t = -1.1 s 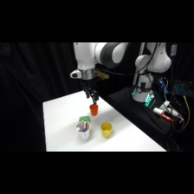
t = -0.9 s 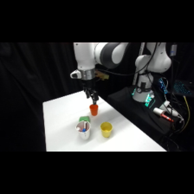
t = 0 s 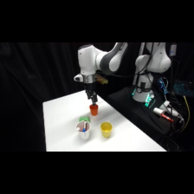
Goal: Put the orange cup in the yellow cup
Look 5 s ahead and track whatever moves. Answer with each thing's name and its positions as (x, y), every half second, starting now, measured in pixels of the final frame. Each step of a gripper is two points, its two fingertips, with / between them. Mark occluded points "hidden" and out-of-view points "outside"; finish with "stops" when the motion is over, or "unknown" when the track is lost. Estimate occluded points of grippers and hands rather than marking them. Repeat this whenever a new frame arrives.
orange cup: (94, 110) (94, 110) (94, 110) (94, 110) (94, 110) (94, 109) (93, 108) (94, 107) (96, 110) (100, 114) (103, 118)
black robot gripper: (89, 99)/(94, 105) (90, 102)/(95, 109) (92, 107)/(96, 113) (94, 110)/(98, 115) (94, 111)/(98, 116) (94, 111)/(97, 114) (94, 110)/(96, 112) (96, 109)/(97, 110) (99, 113)/(100, 114) (103, 117)/(104, 119) (106, 122)/(108, 123)

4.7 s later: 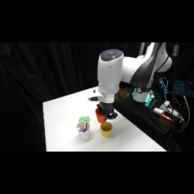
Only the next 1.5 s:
orange cup: (101, 115) (104, 120) (106, 127) (106, 128)
black robot gripper: (104, 119)/(106, 120) (107, 123)/(109, 124) (107, 125)/(112, 129) (103, 123)/(115, 131)

